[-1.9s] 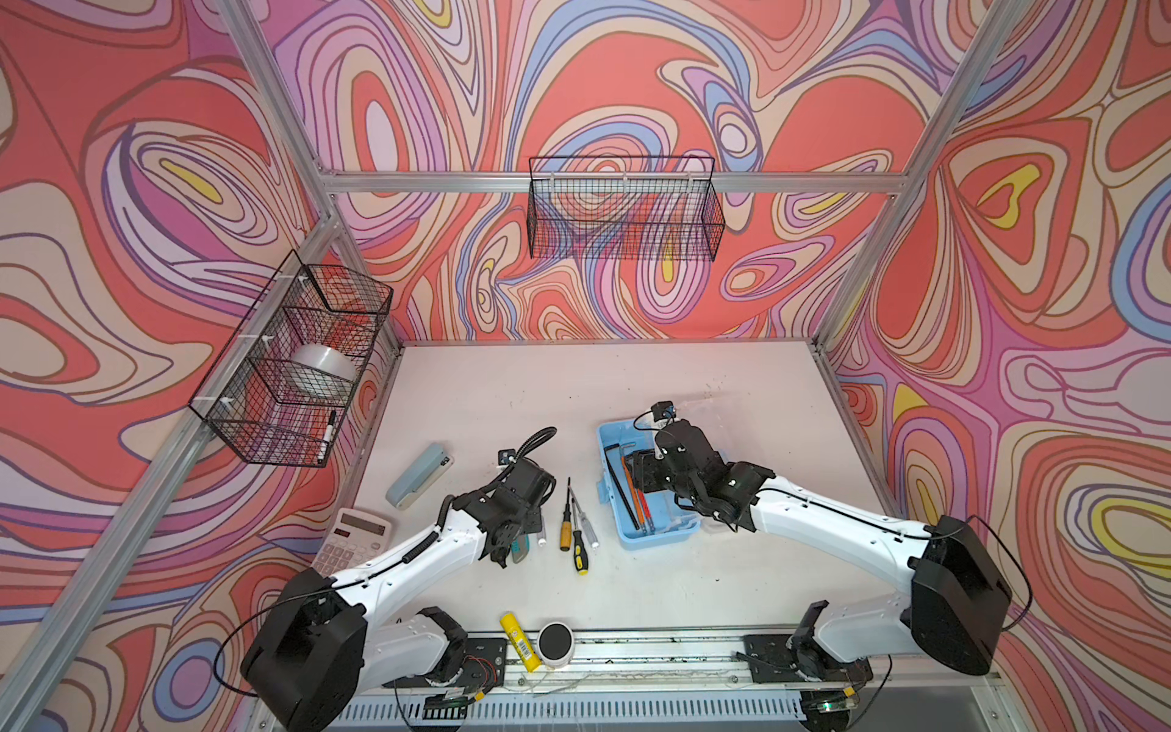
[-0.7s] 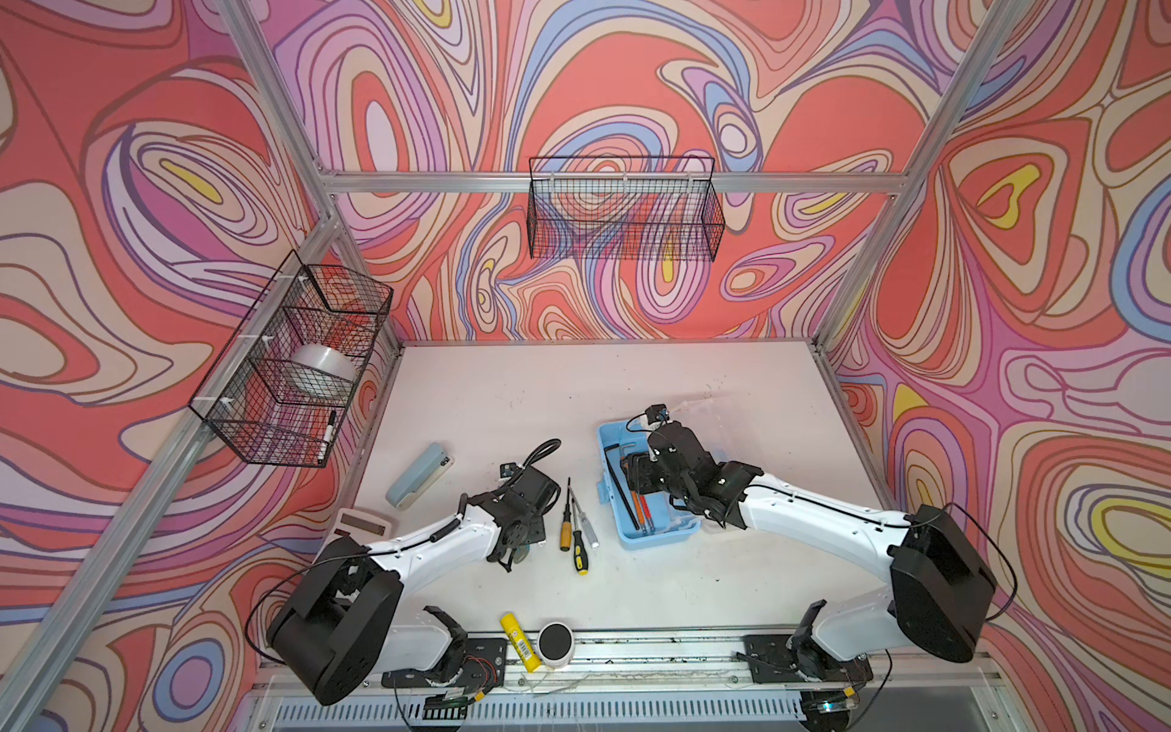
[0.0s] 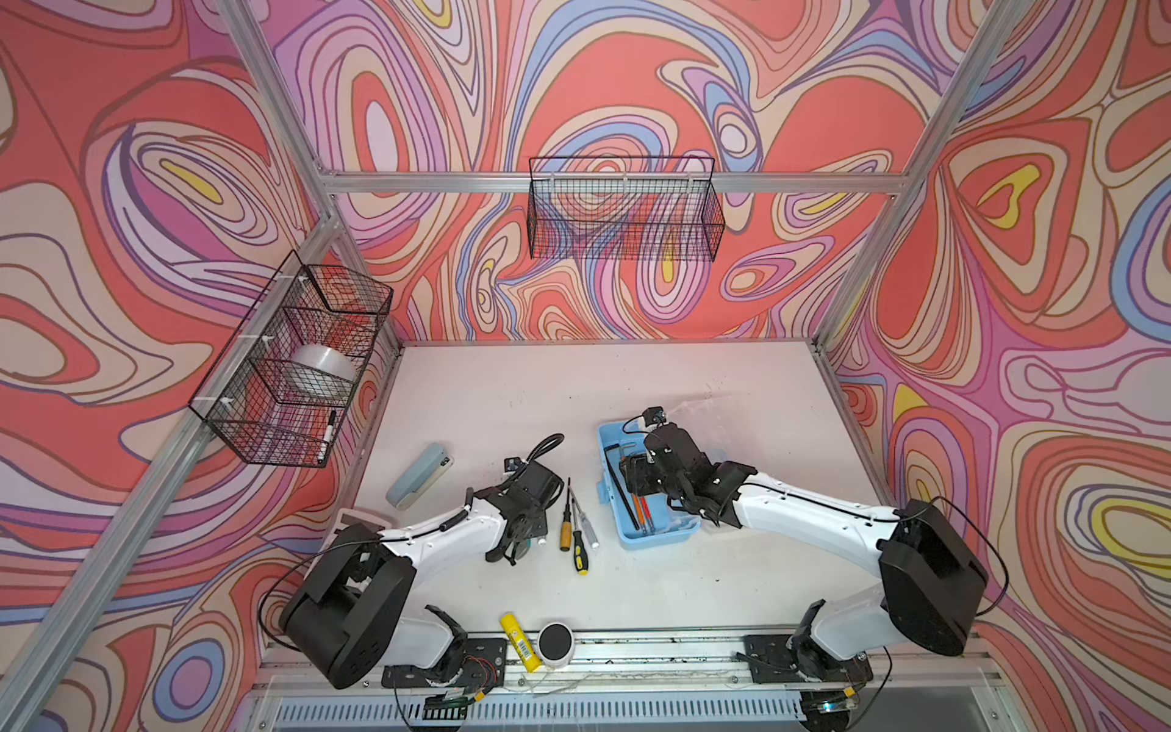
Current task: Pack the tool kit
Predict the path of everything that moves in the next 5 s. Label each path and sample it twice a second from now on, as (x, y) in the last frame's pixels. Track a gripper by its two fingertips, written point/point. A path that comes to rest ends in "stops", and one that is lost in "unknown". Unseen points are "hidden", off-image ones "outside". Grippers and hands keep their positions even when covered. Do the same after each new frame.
teal utility knife: (520, 533) (520, 533) (520, 529) (520, 526) (520, 523) (522, 521) (523, 519) (528, 516) (550, 504) (573, 492) (563, 491)
robot's left gripper: (515, 521)/(527, 519) (516, 516)/(525, 515) (508, 516)/(522, 514) (511, 514)/(523, 511) (515, 506)/(521, 505) (507, 508)/(522, 505) (513, 506)/(527, 503) (517, 504)/(527, 501) (516, 497)/(526, 495) (562, 475)/(566, 474) (560, 441)/(577, 437)
robot's right gripper: (620, 465)/(646, 461) (620, 464)/(645, 460) (620, 465)/(645, 461) (623, 464)/(648, 460) (623, 463)/(648, 459) (623, 463)/(648, 460) (622, 461)/(647, 458) (623, 459)/(647, 456) (623, 458)/(647, 456) (664, 429)/(688, 432) (680, 428)/(706, 431)

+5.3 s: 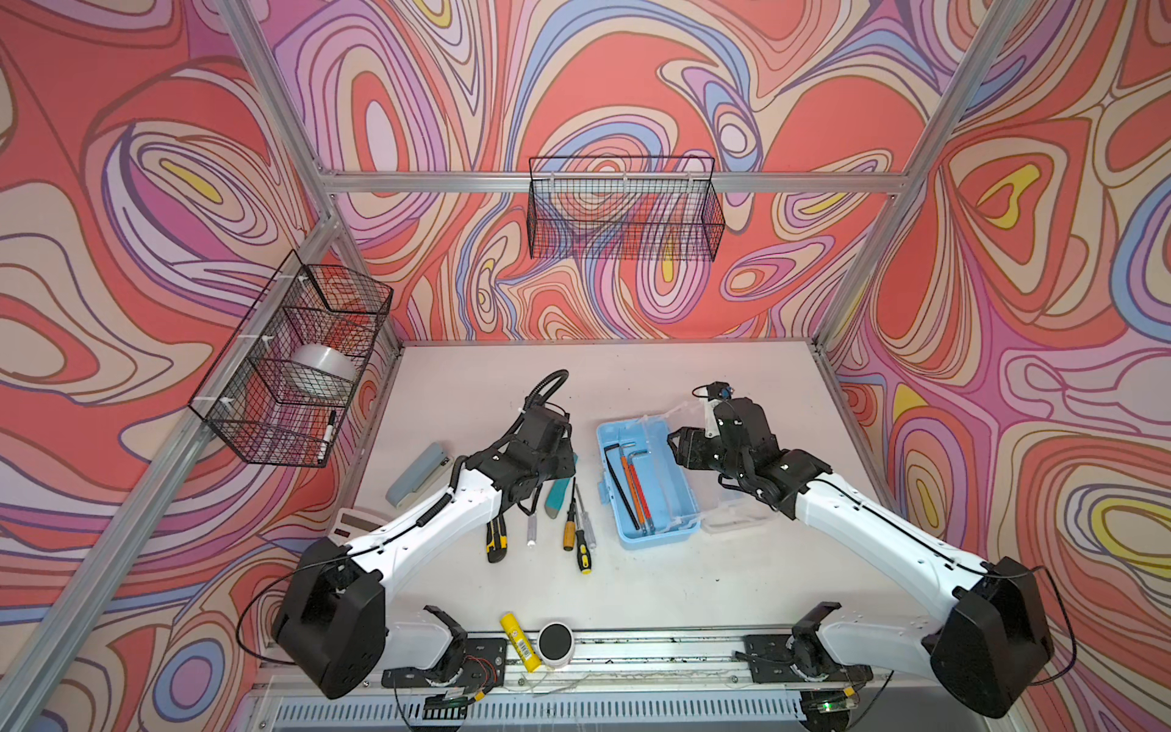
teal utility knife: (558, 490) (558, 490) (559, 490) (560, 489) (560, 489) (581, 473) (615, 452) (675, 454) (684, 465) (684, 465) hidden
robot's left gripper: (548, 455)/(571, 452) (558, 461)/(580, 462) (552, 477)/(572, 479) (557, 480)/(572, 481) (558, 479)/(568, 480) (557, 466)/(568, 467) (608, 449)/(619, 448) (670, 449)/(680, 447) (668, 444)/(688, 441) (582, 445)/(626, 446) (498, 473)/(543, 468)
robot's right gripper: (669, 438)/(694, 439) (663, 446)/(687, 448) (660, 448)/(683, 450) (658, 447)/(681, 448) (657, 446)/(679, 448) (657, 446)/(679, 447) (675, 429)/(698, 432) (689, 430)/(713, 434) (686, 434)/(710, 438) (667, 443)/(693, 443) (635, 458)/(659, 455)

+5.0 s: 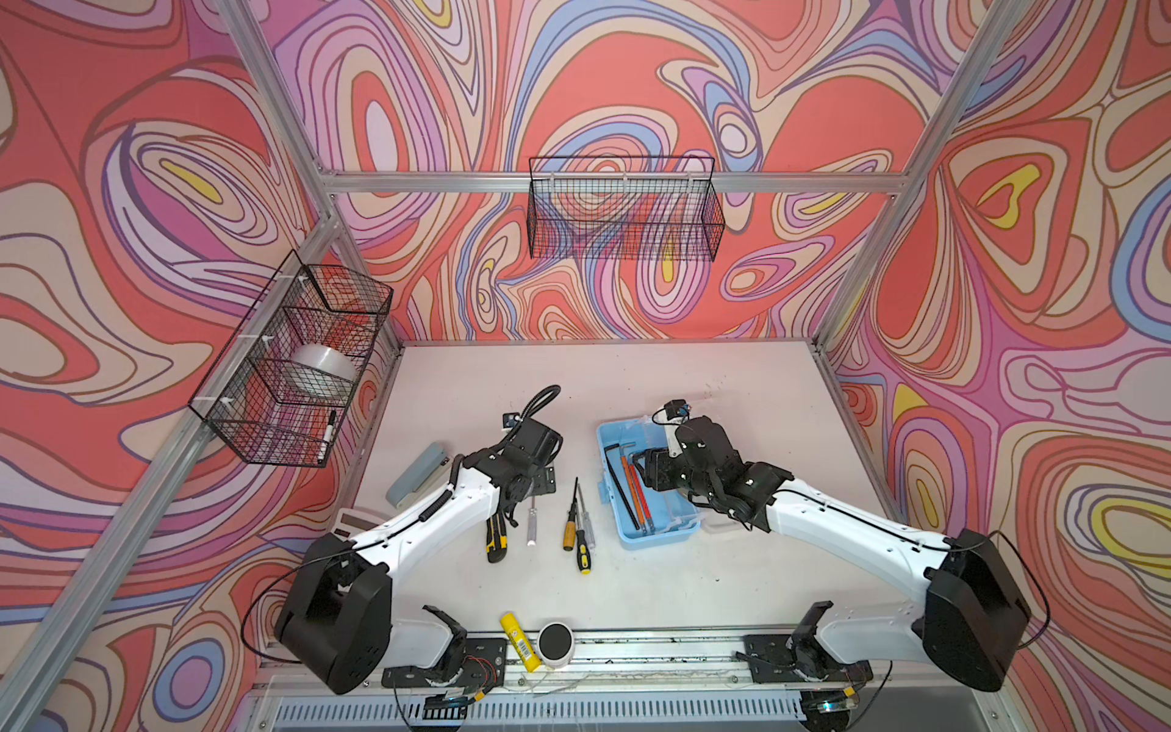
black and yellow utility knife: (496, 531) (496, 531) (497, 531) (500, 531) (509, 521) (521, 500) (595, 469) (667, 444) (671, 452) stops
robot's left gripper: (495, 478)/(540, 473) (477, 519)/(511, 510) (482, 523)/(508, 515) (490, 529)/(510, 523) (494, 529)/(510, 524) (504, 502)/(519, 497) (602, 456)/(617, 453) (665, 442)/(679, 440) (659, 442)/(689, 437) (597, 447)/(642, 450) (521, 484)/(571, 490)
robot's right gripper: (634, 459)/(658, 455) (628, 462)/(650, 459) (628, 462)/(650, 459) (629, 462)/(652, 460) (631, 461)/(654, 459) (635, 456)/(658, 454) (684, 426)/(708, 428) (695, 434)/(720, 437) (691, 440)/(715, 442) (654, 452)/(676, 450) (589, 503)/(608, 496)

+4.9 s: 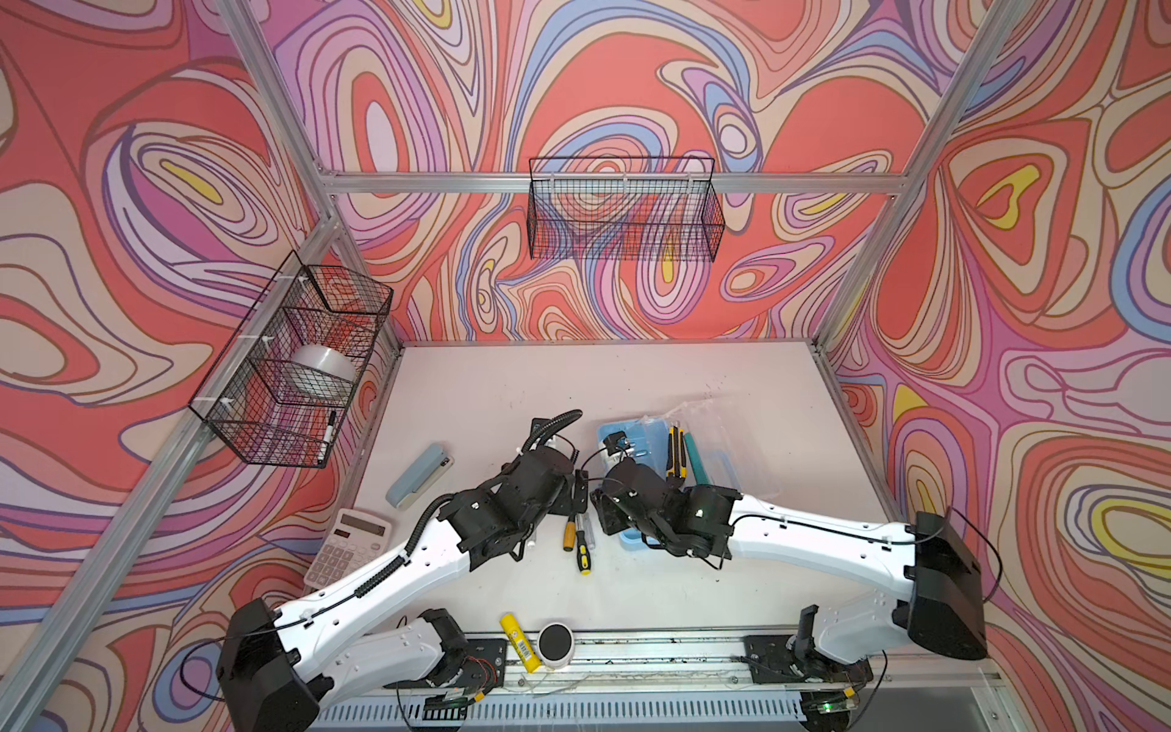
robot's left gripper: (533, 469)/(583, 475) (495, 516)/(542, 512) (508, 517)/(551, 511) (510, 515)/(552, 509) (511, 514)/(553, 508) (512, 513)/(553, 507) (513, 514)/(555, 508) (515, 513)/(556, 507) (511, 513)/(552, 506) (501, 513)/(541, 504) (494, 497)/(535, 486)
robot's right gripper: (592, 495)/(612, 488) (585, 523)/(601, 517) (582, 527)/(592, 523) (578, 524)/(588, 521) (576, 519)/(587, 516) (582, 516)/(593, 513) (582, 519)/(591, 516) (580, 521)/(590, 518) (582, 523)/(589, 521) (583, 522)/(588, 520) (609, 468)/(614, 466)

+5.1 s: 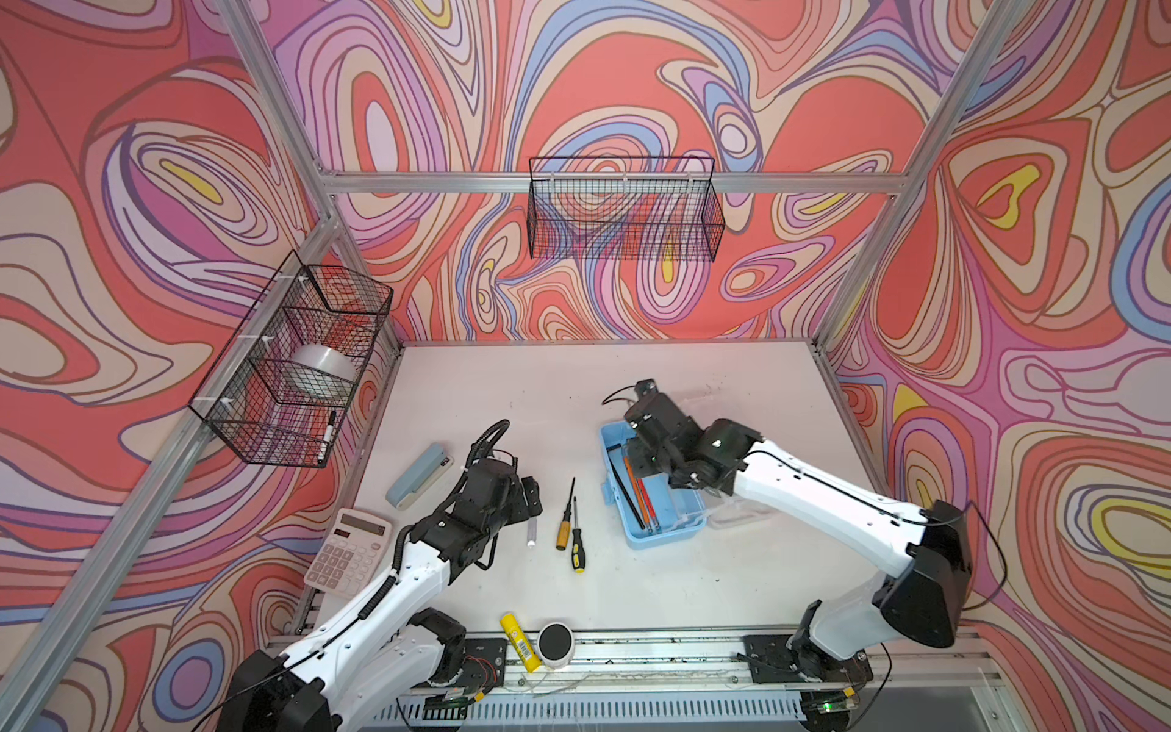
orange-handled screwdriver: (567, 514) (567, 514) (567, 514) (567, 514) (567, 514) (567, 514) (566, 514) (564, 514) (547, 515) stops
robot's right gripper: (639, 446)/(644, 444) (718, 445)/(723, 444) (723, 455)/(729, 453) (714, 460)/(729, 457) (661, 452)/(678, 448) (574, 523)/(594, 514) (568, 546)/(586, 537) (571, 555)/(586, 546) (573, 557)/(584, 550) (576, 554)/(585, 549) (612, 486)/(622, 482)

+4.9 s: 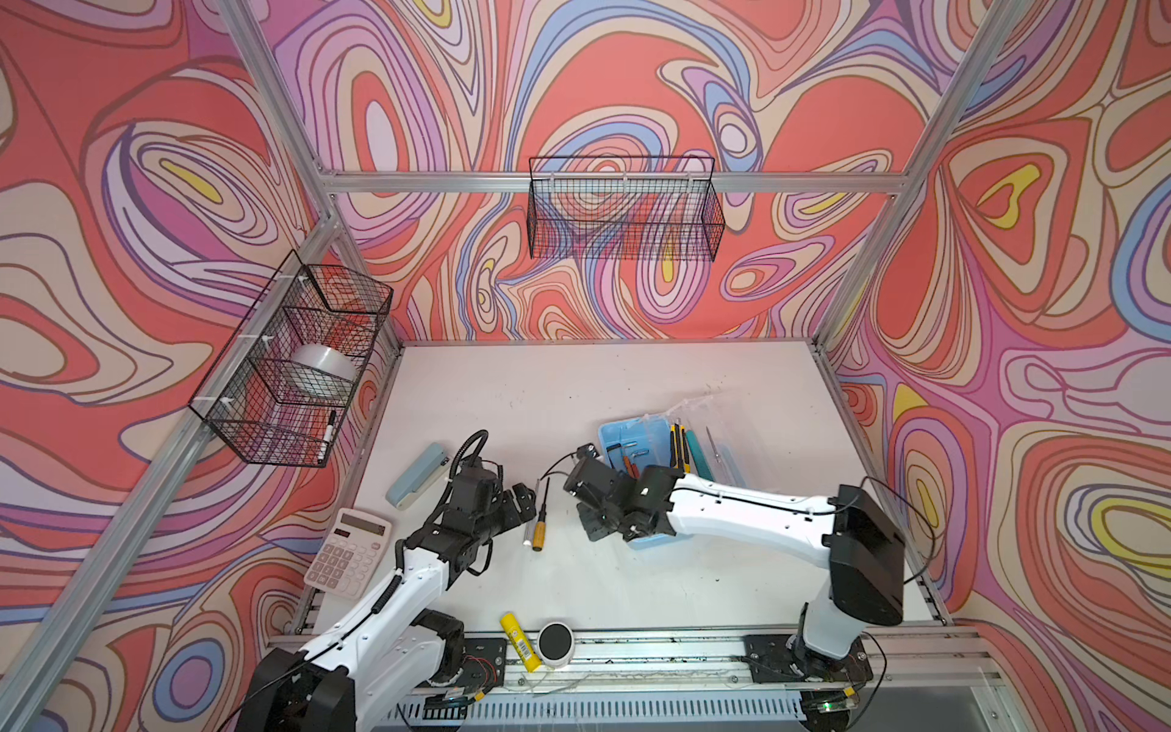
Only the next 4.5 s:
robot's left gripper: (494, 511)/(531, 495) (496, 512)/(533, 496) (496, 511)/(533, 496) (498, 515)/(536, 500) (502, 510)/(539, 496) (511, 513)/(537, 507) (515, 517)/(532, 514) (522, 518)/(533, 517) (524, 514)/(530, 513) (511, 491)/(521, 489)
robot's right gripper: (593, 512)/(602, 508) (700, 441)/(710, 439) (724, 458)/(734, 456) (727, 473)/(743, 470) (708, 455)/(730, 453) (672, 454)/(691, 453) (673, 454)/(690, 454) (677, 457)/(694, 457) (679, 461)/(697, 460) (688, 456)/(706, 456)

